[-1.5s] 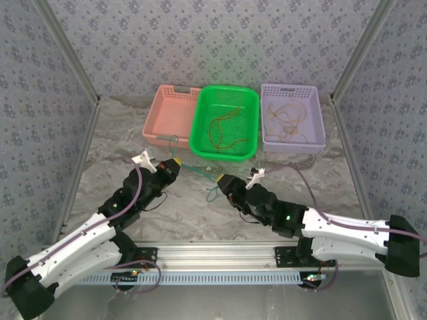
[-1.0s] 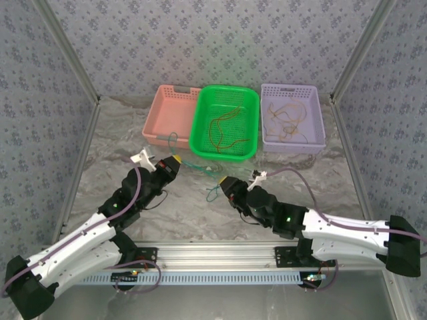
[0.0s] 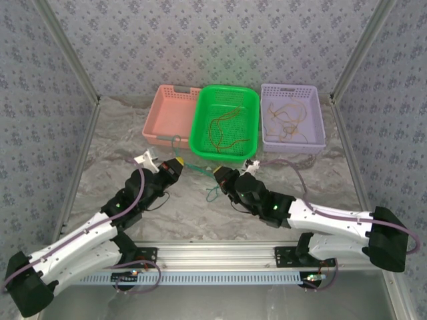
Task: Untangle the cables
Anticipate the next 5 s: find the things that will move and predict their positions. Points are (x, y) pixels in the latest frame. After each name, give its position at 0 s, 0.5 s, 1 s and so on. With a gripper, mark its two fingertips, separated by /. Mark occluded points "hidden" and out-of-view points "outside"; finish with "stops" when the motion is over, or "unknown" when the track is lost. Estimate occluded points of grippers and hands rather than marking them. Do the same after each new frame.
long green cable: (189, 163) (199, 162) (208, 162) (218, 161) (230, 171) (234, 178) (228, 169) (220, 169) (213, 173) (211, 174) (215, 170)
robot's left gripper: (181, 160)/(181, 160) (181, 153)/(181, 153) (186, 140)/(186, 140) (207, 157)/(207, 157) (226, 158)/(226, 158) (235, 174)/(235, 174) (217, 162)/(217, 162) (213, 164)/(213, 164) (211, 169)/(211, 169) (212, 170)/(212, 170) (216, 167)/(216, 167)
robot's right gripper: (215, 170)/(216, 172) (212, 182)/(212, 183) (227, 180)/(228, 180) (254, 151)/(254, 151) (241, 141)/(242, 141) (235, 114)/(237, 117) (265, 119)/(268, 131) (245, 143)/(251, 149) (227, 158)/(236, 154) (222, 161)/(228, 157) (235, 136)/(236, 136)

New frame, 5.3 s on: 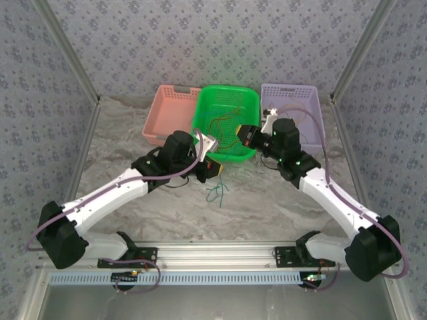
long green cable: (220, 164) (215, 123) (216, 130) (209, 151) (207, 148) (204, 144) (200, 138) (199, 140) (199, 141) (182, 140) (162, 103)
robot's left gripper: (221, 167)/(221, 167) (215, 162)/(223, 166) (179, 129)/(195, 123) (180, 123)/(193, 110) (182, 97)/(182, 97) (163, 110)/(178, 101) (189, 154)/(199, 154) (193, 150)/(202, 152) (201, 149)/(207, 150) (197, 143)/(197, 143) (171, 114)/(171, 114)
robot's right gripper: (238, 128)/(238, 128) (236, 120)/(237, 120) (230, 116)/(231, 116) (212, 134)/(213, 134) (195, 148)/(196, 148) (201, 135)/(201, 135) (208, 119)/(208, 119) (205, 125)/(206, 125) (204, 126)/(204, 127) (207, 121)/(220, 126) (244, 131)/(259, 133)

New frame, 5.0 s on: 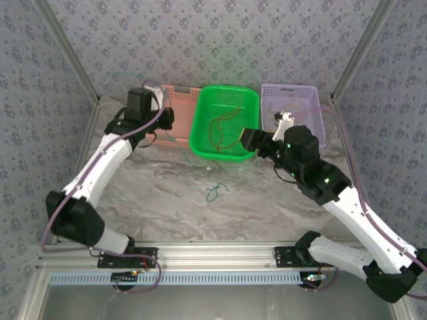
long green cable: (162, 103) (162, 90) (165, 101) (168, 111) (170, 119) (173, 126) (181, 125) (183, 125) (185, 125) stops
pink basket: (172, 117) (172, 117) (172, 117) (172, 117) (173, 122) (173, 128) stops
robot's left gripper: (171, 114)/(171, 114) (171, 99)/(171, 99) (165, 72)/(165, 72) (175, 109)/(175, 109) (178, 117)/(178, 117) (177, 131)/(178, 131) (186, 126)/(186, 126) (192, 127)/(192, 127) (193, 134)/(193, 134) stops
robot's right gripper: (244, 130)/(259, 133) (239, 144)/(254, 145) (238, 146)/(252, 147) (237, 149)/(251, 150) (235, 151)/(249, 152) (232, 154)/(246, 154) (231, 155)/(245, 155) (231, 156)/(245, 156) stops

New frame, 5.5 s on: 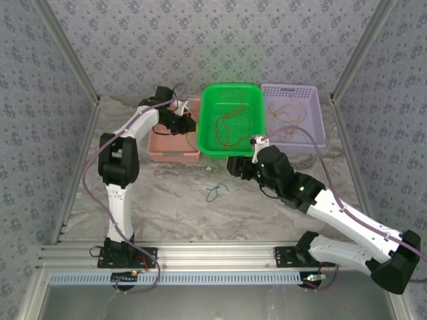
long green cable: (187, 126) (184, 126) (181, 125) (178, 123) stops
short knotted green cable: (216, 191) (216, 191) (216, 191) (216, 191) (216, 191) (216, 191) (217, 186) (218, 180) (221, 177) (228, 180) (231, 183)
robot's left gripper: (196, 131)/(197, 131) (188, 135)/(194, 132) (178, 128)/(189, 124) (169, 136)/(179, 133) (185, 192)/(195, 191) (197, 193)/(204, 187) (205, 191)/(209, 186) (210, 189)/(210, 189) (212, 169)/(212, 169) (223, 172)/(223, 172) (226, 174)/(226, 174)
robot's right gripper: (229, 159)/(243, 158) (229, 159)/(243, 159) (229, 159)/(243, 159) (223, 179)/(238, 176) (225, 189)/(239, 189) (228, 188)/(241, 190) (233, 189)/(244, 190) (233, 189)/(244, 191) (240, 179)/(250, 183) (234, 171)/(237, 180) (244, 170)/(244, 177)

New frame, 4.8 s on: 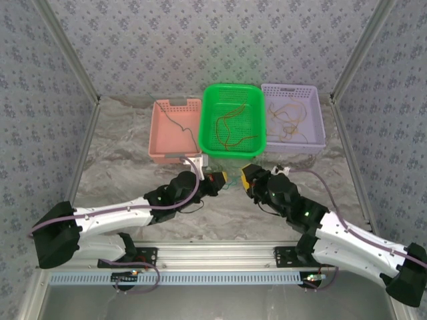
short knotted green cable: (231, 182) (232, 184) (232, 184) (233, 180) (234, 177) (229, 174) (231, 173) (233, 173) (232, 173) stops
robot's left gripper: (225, 174)/(225, 174) (226, 175)/(226, 175) (227, 175)/(227, 175) (229, 177)/(229, 177) (228, 173)/(228, 173) (227, 163)/(227, 163) (240, 166)/(240, 166) (232, 162)/(243, 158) (209, 177)/(218, 171) (222, 186)/(226, 174) (225, 184)/(226, 178)
robot's right gripper: (242, 168)/(243, 176) (244, 173)/(244, 181) (237, 177)/(237, 190) (246, 172)/(245, 176) (245, 167)/(245, 167) (230, 171)/(231, 171) (229, 170)/(230, 171) (236, 170)/(236, 170) (243, 157)/(243, 157) (238, 163)/(238, 163) (233, 167)/(233, 167)

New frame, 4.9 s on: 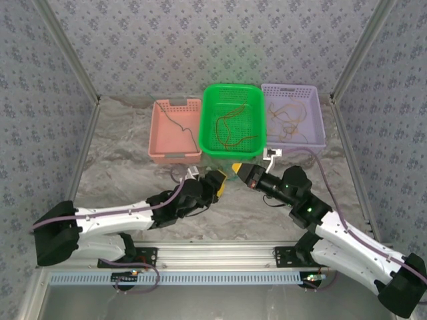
short knotted green cable: (231, 175) (228, 179) (223, 179) (214, 169) (217, 172) (220, 174) (222, 183) (222, 183) (222, 182) stops
robot's left gripper: (224, 184)/(226, 176) (225, 184)/(227, 177) (224, 178)/(224, 178) (205, 155)/(205, 155) (216, 154)/(216, 154) (215, 159)/(215, 159) (222, 167)/(222, 167) (222, 166)/(222, 166) (223, 165)/(223, 165) (218, 160)/(224, 162) (217, 164)/(221, 166)
robot's right gripper: (234, 166)/(234, 166) (232, 171)/(232, 171) (229, 176)/(229, 176) (245, 174)/(252, 173) (236, 169)/(246, 162) (236, 174)/(244, 172) (226, 162)/(229, 161) (223, 175)/(225, 173) (220, 173)/(221, 172) (223, 171)/(223, 171) (223, 173)/(224, 172)

